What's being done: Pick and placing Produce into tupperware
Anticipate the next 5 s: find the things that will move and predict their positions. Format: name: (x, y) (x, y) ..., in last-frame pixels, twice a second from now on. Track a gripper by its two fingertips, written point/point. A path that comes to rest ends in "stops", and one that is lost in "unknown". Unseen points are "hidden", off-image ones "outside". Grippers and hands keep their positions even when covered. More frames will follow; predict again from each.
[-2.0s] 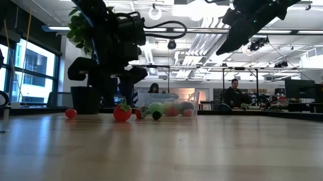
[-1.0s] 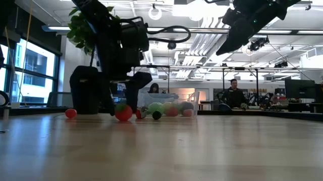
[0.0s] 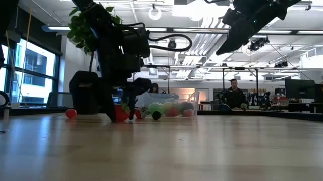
large red strawberry: (121, 113) (123, 112) (138, 95) (168, 51) (173, 61) (172, 83) (171, 103) (172, 108) stops
robot's left gripper: (131, 112)/(116, 113) (133, 111)/(119, 113) (145, 95)/(132, 95) (179, 41)/(174, 42) (177, 52)/(176, 52) (176, 88)/(174, 89) (169, 94)/(167, 96) (172, 85)/(170, 85) (166, 46)/(160, 41) (143, 39)/(134, 33) (109, 56)/(104, 52)

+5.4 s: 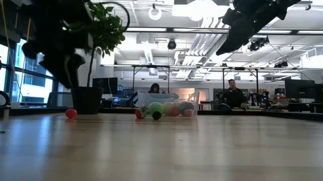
small round red fruit: (71, 114) (71, 114) (71, 114) (71, 114) (72, 114) (72, 114) (72, 114) (101, 89) hidden hidden (158, 90)
robot's left gripper: (78, 82)/(71, 81) (71, 99)/(62, 101) (75, 102)/(67, 102) (74, 113)/(66, 114) (76, 113)/(70, 114) (75, 113)/(70, 114) (74, 113)/(70, 114) (105, 90)/(102, 90) (154, 16)/(154, 15) (168, 56)/(168, 55) (164, 89)/(164, 90)

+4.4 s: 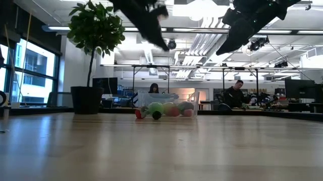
robot's left gripper: (168, 42)/(168, 42) (164, 86)/(164, 86) (162, 97)/(161, 97) (161, 97)/(160, 98) (165, 82)/(164, 82) (156, 49)/(152, 46) (118, 20)/(111, 12) (51, 19)/(34, 6) outside outside outside

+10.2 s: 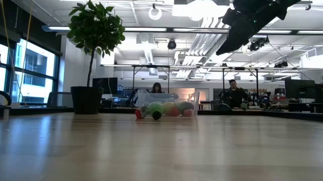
small dark purple fruit: hidden (178, 51) (168, 97) (166, 103) (165, 108) stops
robot's left gripper: outside (182, 43)/(182, 43) (170, 92)/(169, 92) (171, 92)/(170, 92) (169, 92)/(167, 93) (173, 74)/(172, 74) (162, 47)/(160, 45) (140, 41)/(139, 39) (133, 66)/(131, 66) (135, 78)/(134, 78) (136, 83)/(135, 82)

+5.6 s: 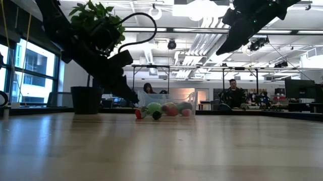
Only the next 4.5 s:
small red strawberry: (140, 114) (140, 114) (140, 114) (140, 114) (140, 114) (140, 114) (140, 114) (147, 102) (160, 60) (168, 67)
robot's left gripper: (138, 94)/(139, 94) (139, 95)/(141, 95) (140, 102)/(142, 103) (145, 107)/(148, 108) (145, 110)/(147, 111) (145, 110)/(147, 111) (146, 110)/(147, 111) (152, 98)/(154, 98) (162, 57)/(165, 57) (171, 72)/(173, 73)

